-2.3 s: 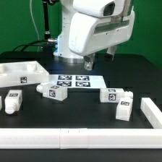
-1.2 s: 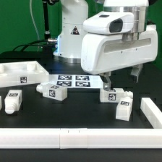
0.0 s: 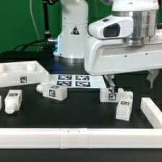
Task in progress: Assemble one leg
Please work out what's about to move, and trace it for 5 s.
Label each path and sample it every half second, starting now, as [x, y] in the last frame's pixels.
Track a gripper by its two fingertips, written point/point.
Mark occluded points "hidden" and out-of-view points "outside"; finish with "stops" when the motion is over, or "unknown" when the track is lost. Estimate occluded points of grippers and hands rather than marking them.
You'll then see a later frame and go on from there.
white table leg with tags: [125, 108] [125, 108] [125, 108] [121, 98] [119, 78] [116, 70] [106, 72] [97, 83] stops
gripper: [117, 91]/[144, 88] [107, 108]/[134, 105] [109, 112]/[135, 109] [116, 111]/[128, 109] [116, 74]/[128, 73] [116, 73]/[128, 72] [102, 76]/[112, 76] [93, 86]/[103, 86] [93, 83]/[112, 81] [101, 85]/[120, 82] [113, 91]/[126, 85]

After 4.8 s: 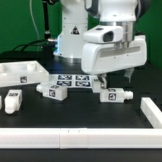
white table leg with tags: [116, 95] [116, 95] [114, 95] [112, 95] [129, 85] [128, 78] [126, 86] stops
gripper: [106, 87]/[124, 83] [116, 93]/[127, 86] [115, 97]/[123, 90] [117, 95]/[121, 91] [137, 84]/[140, 81] [133, 77]/[137, 74] [131, 85]/[134, 82] [128, 84]/[134, 79] [95, 55]/[103, 51] [85, 55]/[94, 51] [46, 48]/[60, 45]

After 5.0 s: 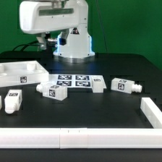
white square tabletop: [19, 74] [19, 74] [19, 74] [19, 74] [19, 74] [19, 74] [17, 73] [25, 68] [42, 61] [47, 62] [89, 81]
gripper: [46, 48]/[60, 45] [38, 49]/[55, 46] [13, 51]/[32, 47] [2, 59]/[22, 55] outside/[12, 62] outside/[0, 73] outside outside [11, 61]/[13, 60] [13, 62]/[15, 62] [54, 73]/[56, 73]

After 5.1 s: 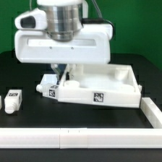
white square tabletop: [99, 86] [105, 97] [111, 109] [117, 114] stops
gripper: [62, 79]/[65, 79] [64, 83]/[66, 83] [75, 102]/[77, 102] [78, 110]/[81, 110] [78, 110]/[81, 110] [70, 110]/[90, 110] [75, 75]/[104, 76] [90, 72]/[117, 74] [96, 68]/[121, 69] [94, 65]/[118, 67] [90, 73]/[113, 73]

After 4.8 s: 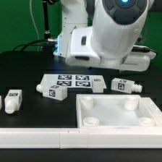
white table leg with tags: [97, 84] [97, 84] [97, 84] [97, 84] [97, 84] [96, 83] [105, 66] [111, 65] [122, 58] [135, 63] [144, 75]
gripper: [92, 68]/[116, 70] [90, 74]/[114, 73] [87, 80]/[110, 79] [86, 82]/[108, 81] [87, 84]/[105, 84] [91, 83]/[101, 83] [100, 65]/[111, 64] [107, 62]/[118, 61] [120, 50]/[133, 49] [128, 61]/[142, 61] [131, 61]/[146, 61]

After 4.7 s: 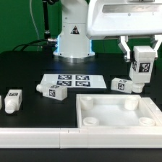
white table leg with tags: [142, 68] [145, 80] [148, 91] [150, 100] [150, 104] [150, 105] [150, 105] [150, 105] [150, 105] [148, 105] [148, 106]
gripper: [134, 60]/[148, 60] [132, 67]/[146, 66] [142, 86]/[156, 86] [143, 91]/[157, 90] [142, 97]/[156, 96] [142, 97]/[155, 97] [132, 94]/[160, 93] [139, 97]/outside [140, 102]/[161, 101] [141, 101]/[157, 102] [141, 100]/[151, 104]

